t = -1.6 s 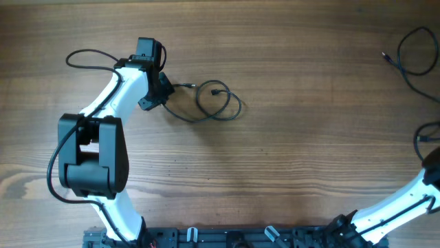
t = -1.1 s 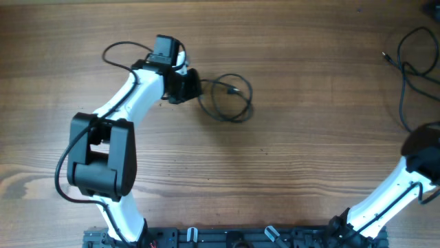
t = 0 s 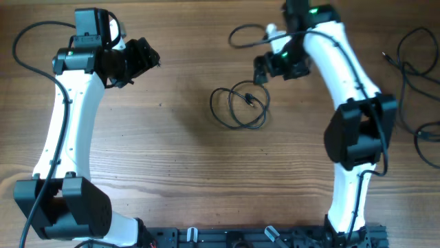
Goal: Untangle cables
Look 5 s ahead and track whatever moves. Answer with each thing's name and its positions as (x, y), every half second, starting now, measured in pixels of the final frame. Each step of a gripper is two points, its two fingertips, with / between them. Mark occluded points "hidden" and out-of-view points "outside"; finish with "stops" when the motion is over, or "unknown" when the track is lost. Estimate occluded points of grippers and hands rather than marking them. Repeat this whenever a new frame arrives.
short black cable: (241, 105) (242, 104) (243, 104) (281, 80) (329, 51) (377, 22) (377, 23) (371, 30) (375, 35) (375, 35) hidden
robot's right gripper: (255, 82)/(283, 77) (249, 106)/(275, 95) (255, 100)/(270, 94) (264, 94)/(272, 91) (275, 87)/(275, 87) outside (395, 9)/(396, 9) (422, 24)/(424, 26) outside (280, 30)/(313, 27) (287, 39)/(321, 40)

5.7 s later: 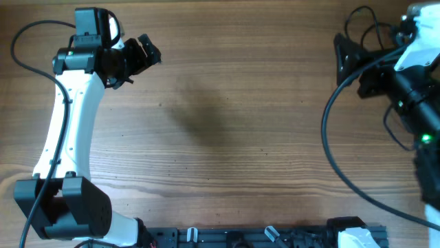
robot's left gripper: (132, 71)/(159, 53) (132, 72)/(159, 53) (132, 72)/(159, 53) (132, 72)/(159, 53) (131, 73)/(159, 55) (97, 57)/(136, 47) (104, 103)/(142, 101) (121, 125)/(158, 128) (120, 131)/(156, 132) stops
robot's right gripper: (338, 33)/(392, 24) (323, 111)/(366, 104) (306, 131)/(343, 123) stops

